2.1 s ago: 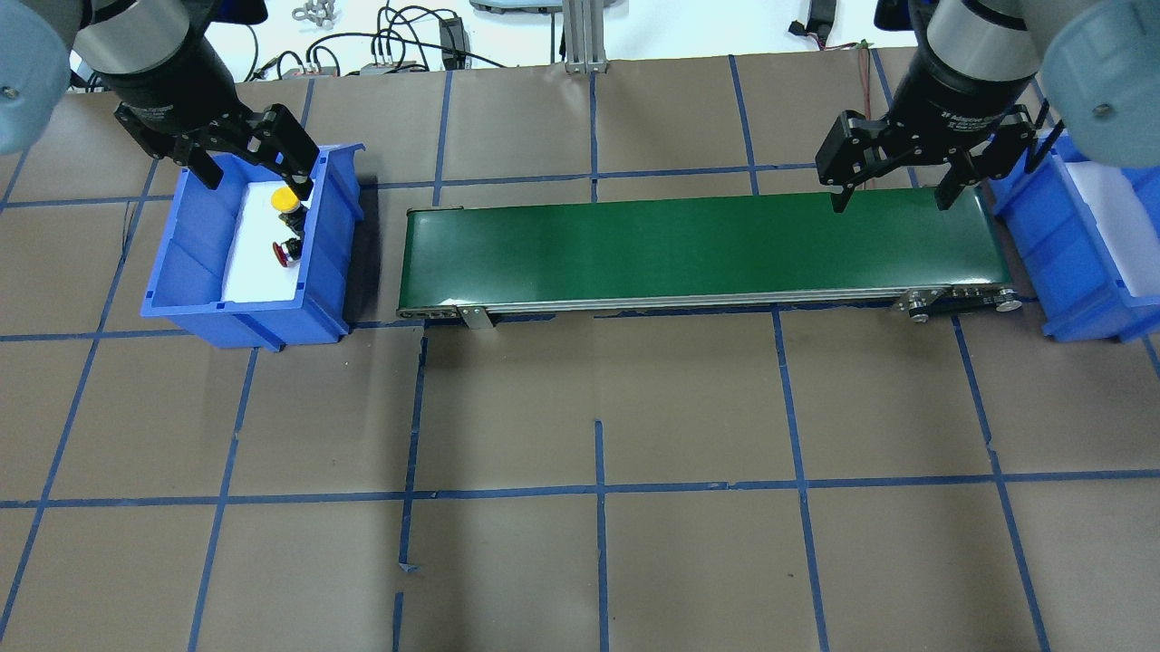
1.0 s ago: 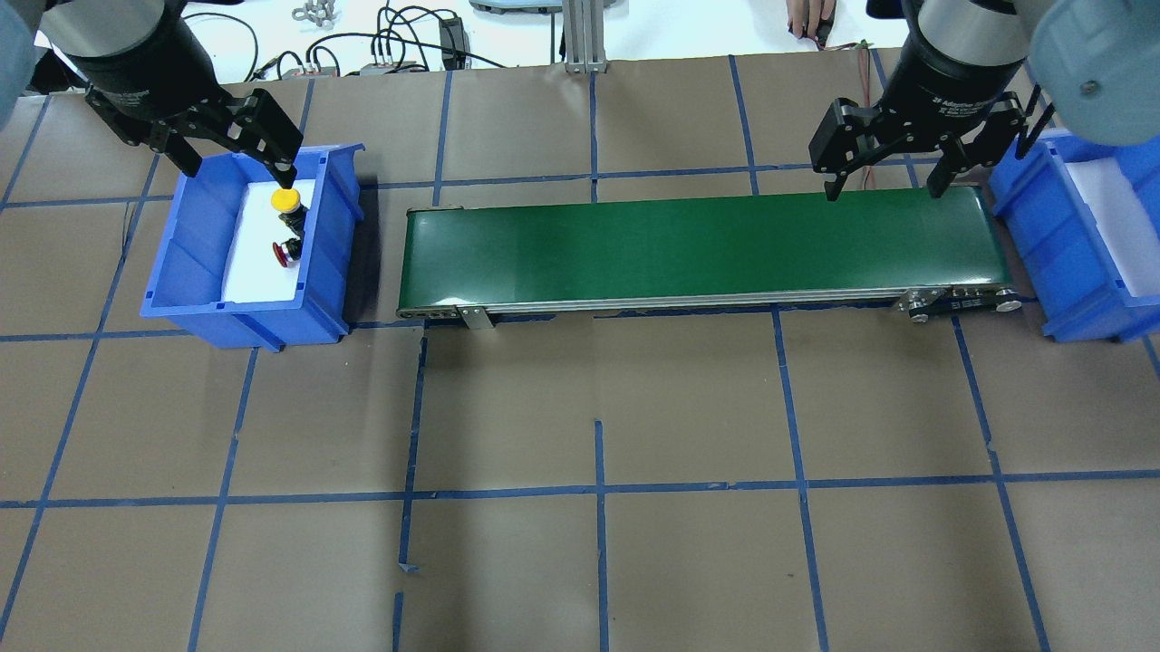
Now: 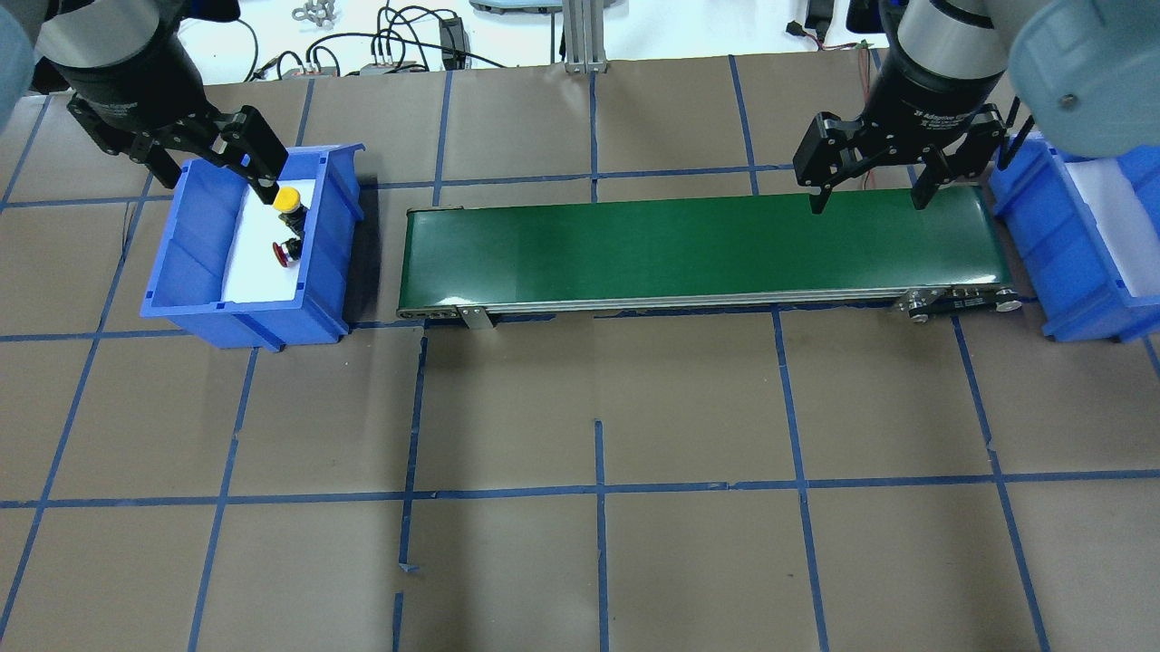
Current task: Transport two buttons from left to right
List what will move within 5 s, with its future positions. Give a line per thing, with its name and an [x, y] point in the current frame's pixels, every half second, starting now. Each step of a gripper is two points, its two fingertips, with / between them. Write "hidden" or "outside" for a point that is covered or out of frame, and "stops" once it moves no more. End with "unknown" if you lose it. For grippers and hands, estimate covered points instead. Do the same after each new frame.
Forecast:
robot's left gripper: [181, 183]/[271, 197] [174, 166]/[261, 184] [170, 150]/[246, 168] [211, 145]/[277, 159] [218, 140]/[265, 169] [250, 148]/[273, 188] [262, 157]/[282, 198] [271, 174]/[289, 214] [275, 185]/[293, 224] [272, 193]/[288, 220] [267, 187]/[277, 204]

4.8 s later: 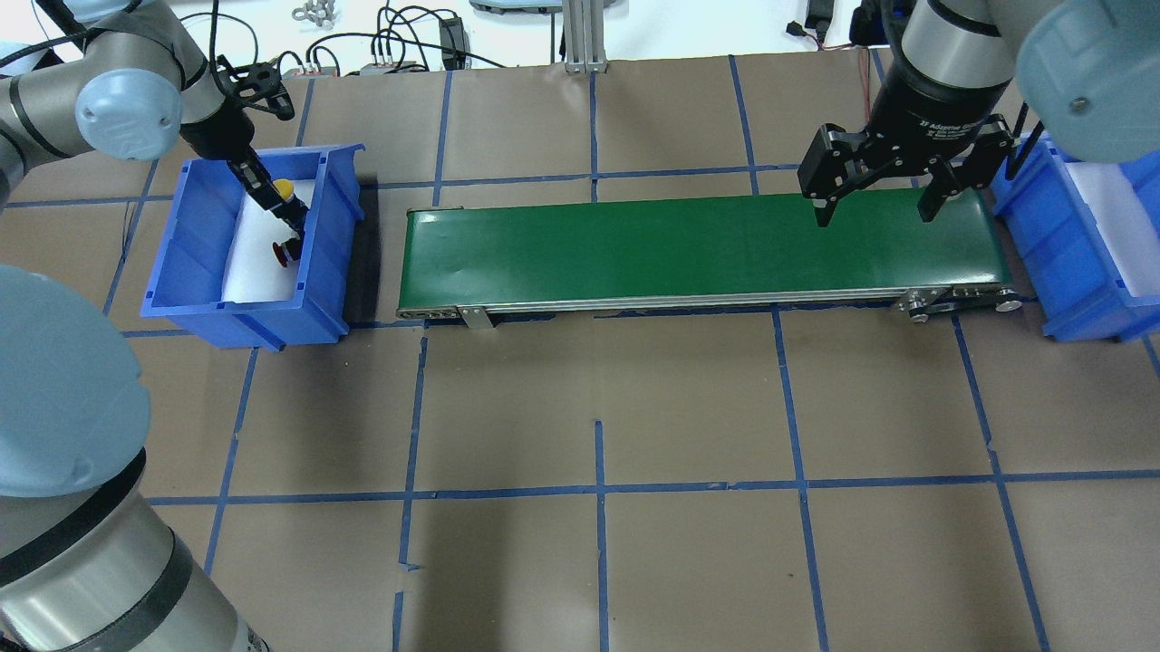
yellow push button: [288, 203] [251, 178] [266, 164] [389, 174] [488, 196] [507, 206] [517, 212] [526, 217] [537, 217] [547, 217] [558, 217]
robot's left gripper: [273, 195]/[282, 212] [236, 164]/[247, 183] [224, 156]/[239, 175] [377, 162]/[403, 175] [477, 189]/[504, 198] [492, 201]/[518, 210] [482, 197]/[526, 212] [436, 170]/[499, 190] [295, 151]/[362, 165] [226, 155]/[293, 173] [195, 147]/[238, 185]

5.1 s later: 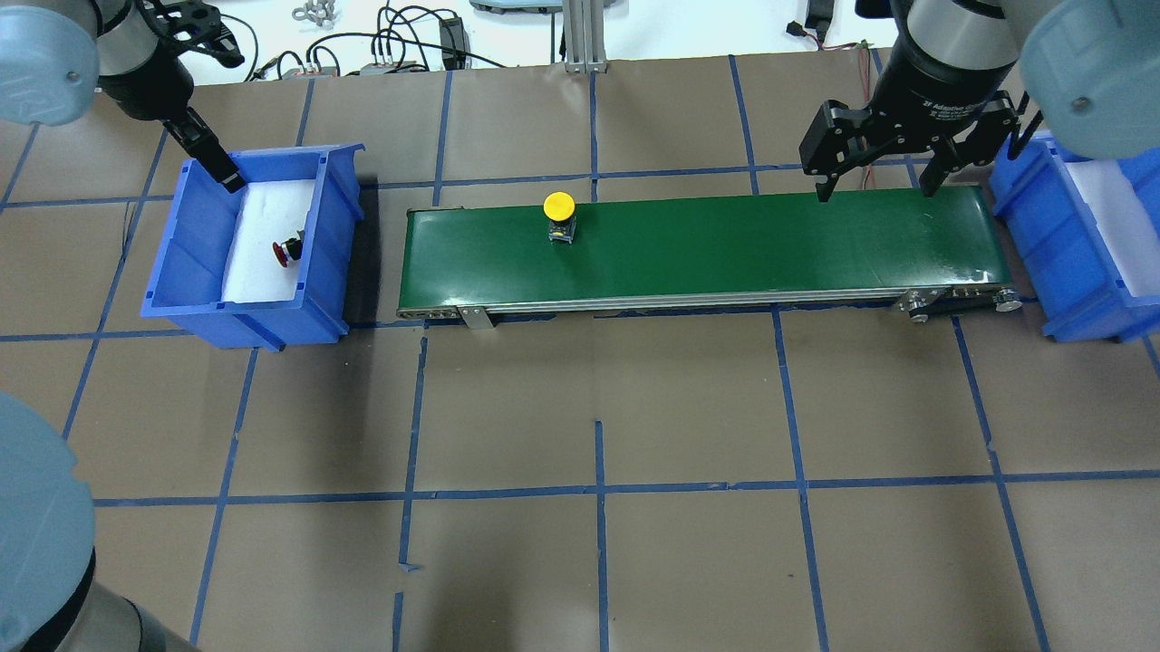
yellow push button: [560, 217] [572, 216] [582, 216] [593, 216] [604, 216] [614, 216] [624, 215] [634, 214] [648, 207] [664, 197] [699, 185]
red push button: [288, 250] [288, 250] [288, 250] [288, 250] [288, 250] [288, 250] [287, 245] [285, 240] [268, 229] [240, 214] [221, 201]
robot's left gripper: [200, 145]/[237, 186] [252, 147]/[261, 197] [275, 177]/[275, 227] [290, 201]/[292, 252] [295, 203]/[298, 253] [305, 208]/[309, 256] [312, 210]/[317, 256] [311, 223]/[318, 247] [295, 208]/[302, 229] [251, 193]/[259, 217] [230, 182]/[244, 204]
robot's right gripper: [825, 195]/[920, 191] [818, 197]/[912, 192] [758, 200]/[845, 190] [687, 198]/[765, 190] [646, 199]/[720, 198] [622, 196]/[694, 198] [604, 199]/[674, 200] [605, 199]/[672, 200] [614, 201]/[669, 200] [631, 208]/[661, 207] [679, 175]/[710, 172]

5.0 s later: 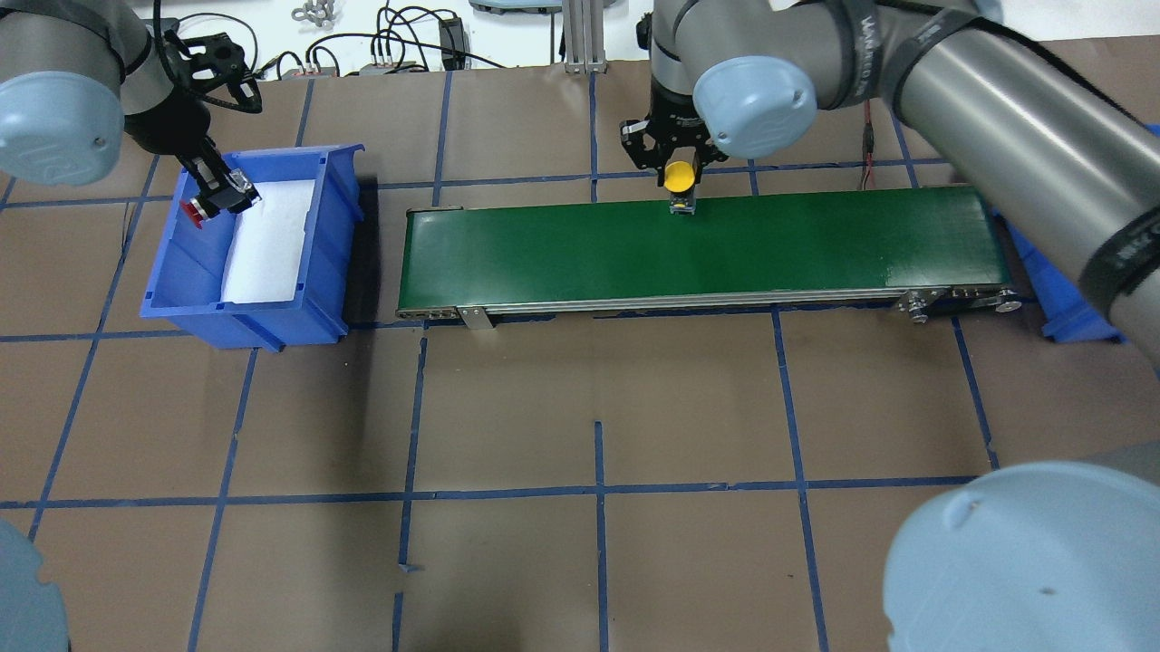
yellow push button: [680, 187] [889, 168] [1082, 170] [1157, 188] [1140, 195] [1130, 193] [1122, 189] [1110, 188] [1098, 187] [1094, 216] [1093, 226]
red push button: [214, 201] [297, 204] [381, 215] [434, 231] [449, 233] [472, 246] [491, 254] [501, 254] [511, 254] [521, 252] [532, 252]
robot's left gripper: [231, 183]/[244, 206] [282, 177]/[305, 194] [382, 197]/[410, 209] [432, 218]/[458, 228] [442, 220]/[468, 229] [428, 203]/[475, 220] [384, 172]/[444, 198] [263, 147]/[331, 173] [204, 167]/[279, 195] [192, 182]/[276, 198] [180, 184]/[270, 190]
robot's right gripper: [668, 179]/[699, 177] [858, 138]/[892, 134] [1091, 155]/[1130, 151] outside [1139, 175]/outside [1127, 176]/[1156, 174] [1113, 174]/[1140, 172] [1101, 170]/[1126, 168] [1093, 174]/[1124, 172] [1086, 167]/[1144, 164] [1056, 104]/[1116, 94]

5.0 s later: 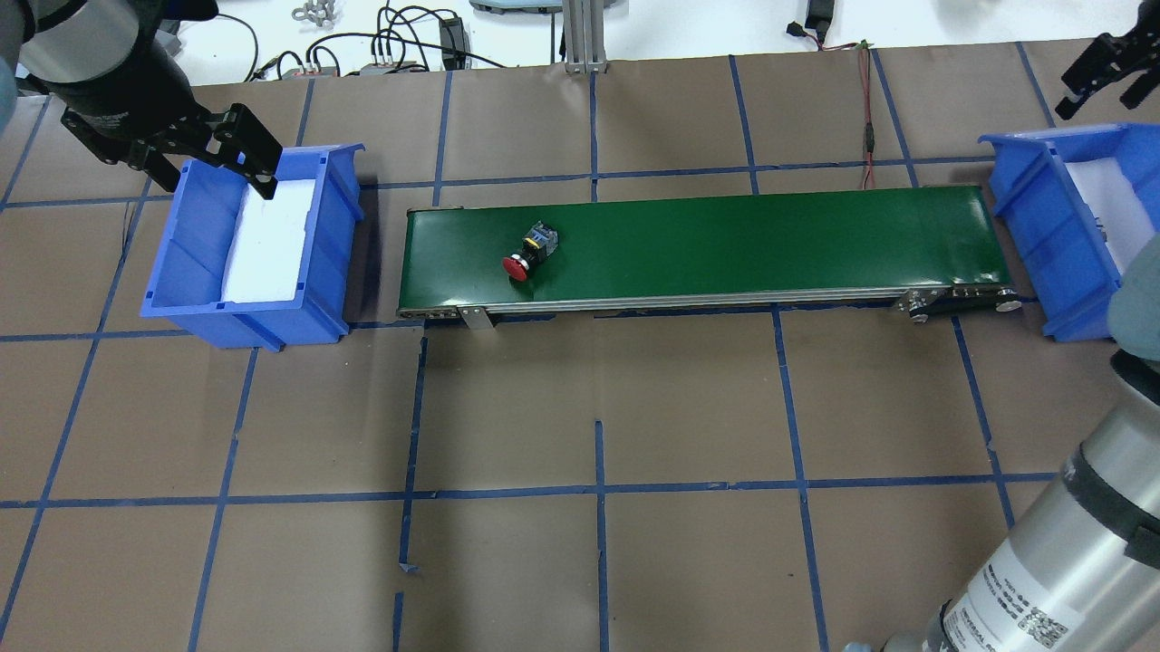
red push button: [531, 252] [542, 251] [554, 250] [564, 250] [575, 250] [585, 250] [596, 248] [606, 248] [614, 248] [624, 248] [652, 236]
robot's left gripper: [180, 185]/[270, 191] [181, 183]/[270, 188] [181, 182]/[270, 186] [180, 182]/[270, 186] [181, 182]/[270, 186] [179, 178]/[268, 182] [162, 177]/[252, 179] stops
robot's right gripper: [1065, 112]/[1125, 102] [920, 61]/[985, 46] [780, 118]/[851, 104] [723, 149]/[793, 139] [704, 184]/[773, 198] [657, 217]/[724, 235] [625, 231]/[690, 251] [616, 228]/[679, 249] [612, 224]/[674, 244] [612, 226]/[670, 245] [632, 229]/[665, 236]

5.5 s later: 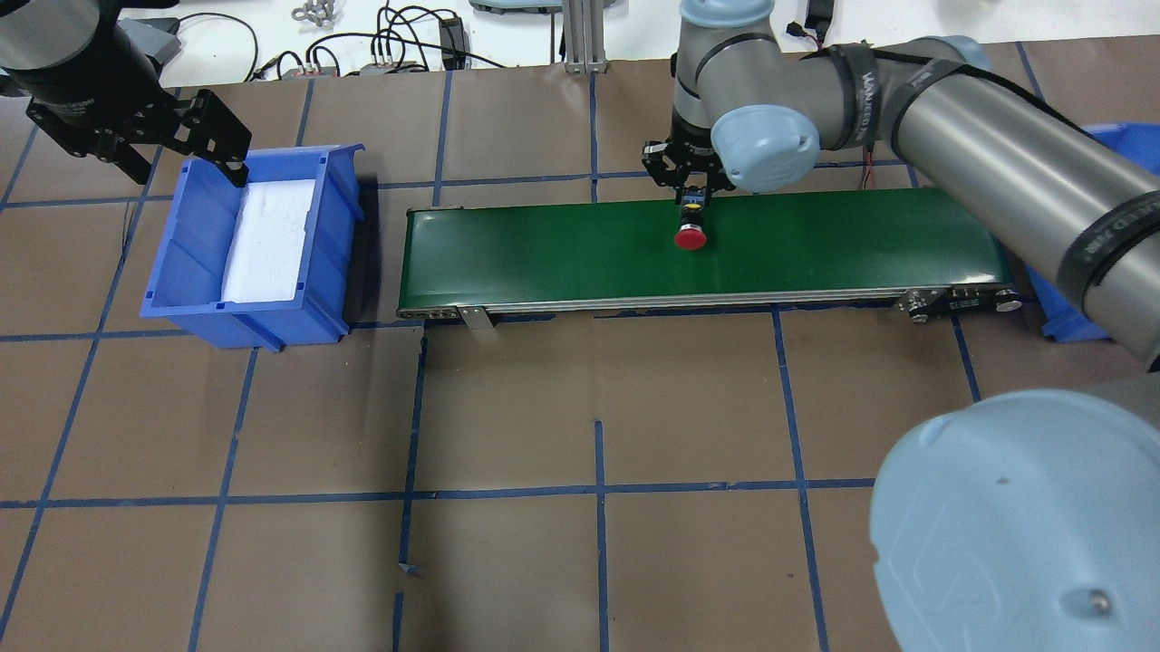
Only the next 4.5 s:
red push button: [692, 217] [859, 183] [1013, 150] hidden hidden hidden [1124, 170] [1108, 191] stops
robot's right gripper: [681, 200]/[704, 202] [827, 142]/[852, 138] [985, 128]/[1011, 123] [1124, 135]/[1151, 131] outside [1141, 134]/outside [1107, 149]/[1130, 145] [1091, 159]/[1125, 152] [1081, 142]/[1144, 129] [949, 89]/[1015, 67]

